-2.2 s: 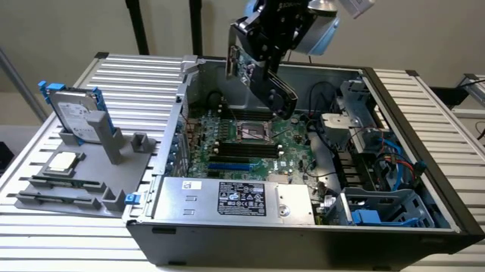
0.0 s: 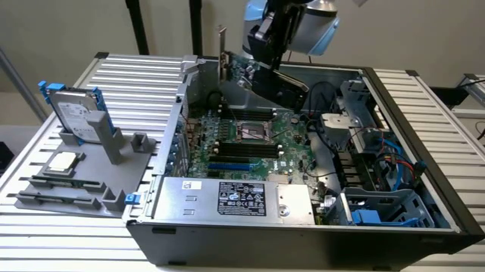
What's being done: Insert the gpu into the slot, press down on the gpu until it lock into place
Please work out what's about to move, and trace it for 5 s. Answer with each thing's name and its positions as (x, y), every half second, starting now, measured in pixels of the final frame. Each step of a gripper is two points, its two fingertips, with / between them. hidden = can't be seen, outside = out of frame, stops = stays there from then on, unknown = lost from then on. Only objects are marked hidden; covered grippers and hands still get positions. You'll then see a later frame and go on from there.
graphics card: (262, 82) (262, 81) (262, 81) (262, 81) (262, 82) (262, 82) (262, 83) (262, 86) (260, 90) (258, 95) (255, 101)
gripper: (269, 70)/(265, 75) (269, 70)/(266, 75) (269, 70)/(266, 76) (269, 70)/(267, 76) (268, 70)/(267, 76) (268, 70)/(267, 77) (267, 71)/(268, 78) (268, 75)/(268, 81) (267, 79)/(267, 85) (265, 84)/(265, 91) (263, 91)/(263, 98)

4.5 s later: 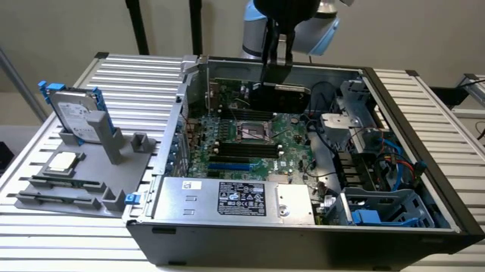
graphics card: (258, 95) (255, 101) (252, 107) (249, 112) (246, 117) (243, 122) (241, 126) (239, 130) (237, 134) (236, 138) (234, 141)
gripper: (265, 84)/(265, 91) (263, 91)/(263, 98) (259, 97)/(259, 104) (254, 101)/(254, 108) (250, 106)/(250, 113) (248, 111)/(248, 118) (246, 116)/(246, 123) (245, 120)/(244, 127) (244, 124)/(243, 131) (242, 128)/(242, 135) (241, 131)/(241, 138)

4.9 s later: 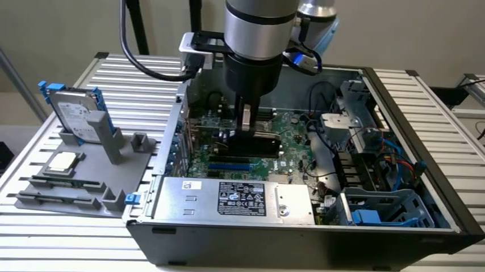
graphics card: (234, 141) (234, 142) (233, 144) (232, 145) (232, 147) stops
gripper: (241, 130)/(241, 138) (241, 134)/(240, 141) (240, 136)/(240, 143) (239, 137)/(239, 144) (238, 138)/(238, 145) stops

